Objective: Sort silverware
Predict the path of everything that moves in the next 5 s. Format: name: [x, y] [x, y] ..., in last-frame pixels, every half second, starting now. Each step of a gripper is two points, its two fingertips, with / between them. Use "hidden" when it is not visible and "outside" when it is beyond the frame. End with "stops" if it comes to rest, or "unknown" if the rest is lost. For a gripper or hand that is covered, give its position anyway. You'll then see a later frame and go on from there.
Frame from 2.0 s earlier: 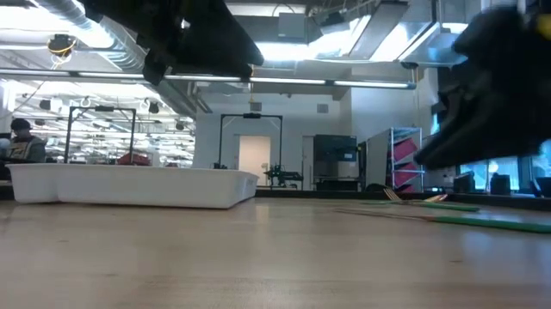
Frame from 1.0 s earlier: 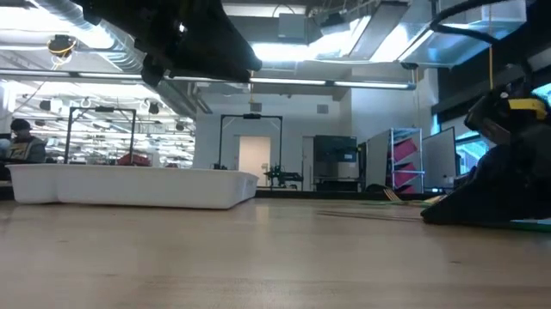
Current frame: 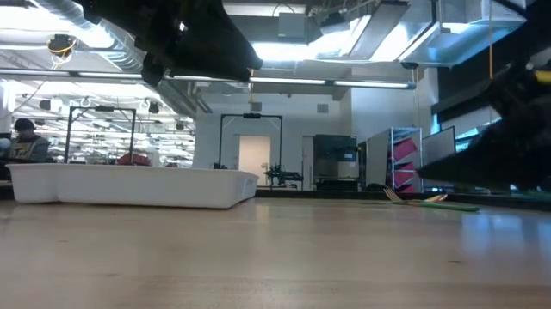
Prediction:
green-handled knife: [443, 182] [435, 143] [431, 128] [432, 126] [427, 146] [403, 201] [406, 218] [393, 217] [393, 216] [390, 217] [387, 217]
robot's left gripper: [250, 72]/[259, 62] [315, 131]/[330, 118] [362, 115]/[377, 78] [383, 106]/[389, 93] [381, 98]/[381, 98] [389, 121]/[389, 121] [374, 173]/[374, 173] [364, 198]/[364, 198] [365, 148]/[365, 148] [343, 178]/[343, 178] [353, 164]/[353, 164]
robot's right gripper: [418, 170]/[417, 171] [412, 130]/[411, 132] [407, 109]/[406, 112] [404, 106]/[404, 109] [403, 107]/[403, 109] [394, 140]/[393, 142] [381, 166]/[382, 169] [357, 206]/[361, 199] [387, 154]/[395, 157] [369, 218]/[386, 215] [365, 229]/[358, 220]

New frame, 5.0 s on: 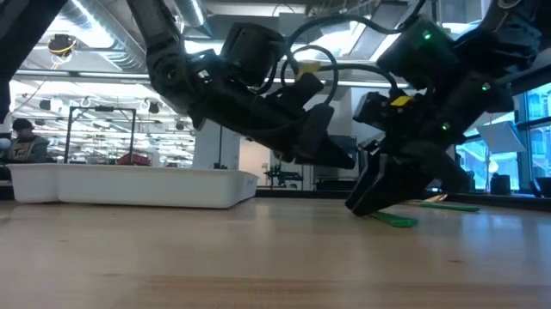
green-handled knife: [387, 217] [379, 214] [368, 212] [381, 215] [436, 225] hidden hidden hidden hidden [418, 239] [420, 238]
robot's left gripper: [353, 164]/[353, 164] [339, 173]/[339, 173] [344, 186]/[344, 186] [373, 131]/[373, 131] [368, 126]/[368, 126] [361, 140]/[361, 140] [362, 140]/[362, 140] [371, 135]/[371, 135] [367, 129]/[367, 129] [332, 111]/[332, 111] [320, 133]/[320, 133]
robot's right gripper: [365, 229]/[358, 220] [334, 195]/[329, 189] [352, 182]/[358, 180] [377, 221]/[381, 218] [435, 124]/[434, 132] [452, 215]/[438, 211] [441, 198]/[423, 192] outside/[533, 253] [458, 246]/[433, 227] [460, 134]/[418, 135] [466, 287]/[433, 270]

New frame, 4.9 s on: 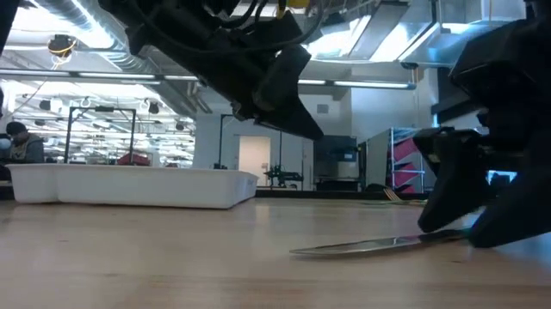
green-handled knife: [418, 239] [432, 233] [414, 225] [393, 218] [396, 218] [394, 218] [388, 218] [394, 218] [403, 220] [399, 218] [407, 209]
robot's left gripper: [319, 134]/[320, 134] [321, 131]/[321, 131] [340, 134]/[345, 132] [338, 196]/[357, 201] [326, 207]/[342, 218] [323, 218]/[340, 228] [334, 212]/[349, 226] [324, 204]/[340, 220] [324, 232]/[333, 240] [330, 238]/[330, 238] [347, 169]/[348, 169]
robot's right gripper: [474, 271]/[426, 249] [456, 262]/[453, 262] [396, 229]/[395, 229] [378, 212]/[377, 212] [373, 200]/[372, 200] [375, 180]/[369, 183] [397, 241]/[390, 237] [393, 230]/[391, 229] [394, 178]/[390, 179] [432, 228]/[416, 224] [428, 243]/[426, 242]

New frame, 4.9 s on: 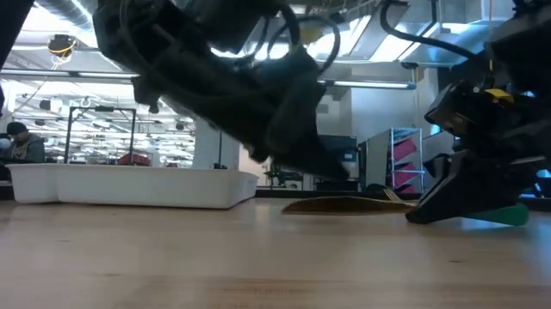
green-handled knife: [406, 210] [408, 204] [405, 162] [399, 95] [394, 28] [378, 10] [356, 23] [333, 36] [329, 43] stops
robot's left gripper: [346, 177]/[346, 177] [344, 168]/[356, 170] [272, 55]/[289, 48] [274, 36]/[285, 12] outside outside outside outside [346, 17]/[347, 16] stops
robot's right gripper: [425, 245]/[424, 244] [425, 236]/[424, 235] [376, 136]/[376, 137] outside outside outside outside [327, 68]/[324, 75] [322, 76]/[320, 79] [316, 77]/[315, 79] [313, 69]/[312, 70]

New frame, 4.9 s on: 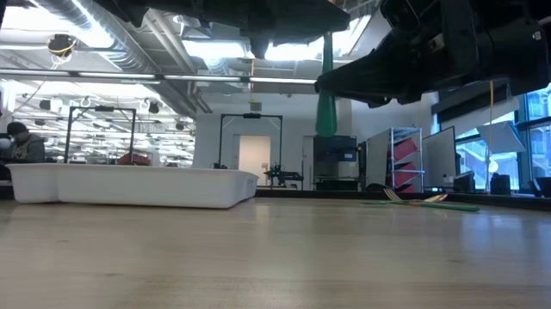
green-handled knife: [328, 46] [328, 35] [328, 24] [326, 17] [325, 10] [325, 7] [326, 9] [268, 14] [175, 114] hidden hidden
robot's left gripper: [346, 19]/[346, 18] [340, 19]/[343, 14] [309, 55]/[317, 41] [321, 56]/[330, 38] [295, 113]/[304, 95] [324, 81]/[333, 60] [334, 60]/[335, 59] [269, 79]/[270, 78] [132, 143]/[133, 143] [125, 165]/[126, 165] [123, 176]/[127, 177]
robot's right gripper: [315, 71]/[313, 76] [306, 64]/[306, 65] [312, 38]/[312, 39] [311, 14]/[311, 15] [312, 17]/[311, 19] [312, 9]/[312, 10] [312, 15]/[311, 17] [325, 29]/[325, 39] [343, 48]/[341, 57] [345, 69]/[342, 79] [354, 62]/[348, 74]

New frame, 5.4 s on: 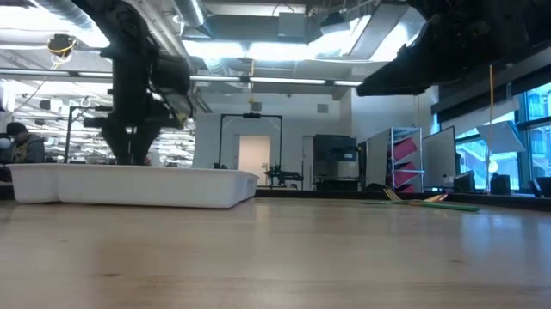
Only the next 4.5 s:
green-handled fork: [424, 203] [424, 203] [424, 203] [413, 205] [410, 207] [418, 208] [420, 208] [423, 209] [423, 199] [398, 159]
green-handled spoon: [406, 202] [406, 202] [406, 202] [393, 204] [389, 206] [397, 207] [398, 207] [395, 207] [383, 207] [382, 207]
green-handled knife: [413, 205] [413, 205] [413, 205] [404, 210] [398, 213] stops
robot's left gripper: [126, 168]/[139, 170] [220, 112]/[229, 105] [255, 105]/[265, 97] [259, 120]/[271, 111] [260, 118]/[271, 109] [260, 120]/[271, 111] [260, 120]/[271, 111] [260, 120]/[271, 110] [260, 120]/[271, 110] [269, 108]/[281, 100]
robot's right gripper: [362, 72]/[356, 81] [419, 145]/[427, 146] [396, 185]/[408, 183] [398, 211]/[408, 209] [382, 188]/[387, 190] [439, 201]/[440, 196] [415, 194]/[430, 200] [423, 221]/[431, 221] [431, 205]/[432, 205] [369, 128]/[369, 128]

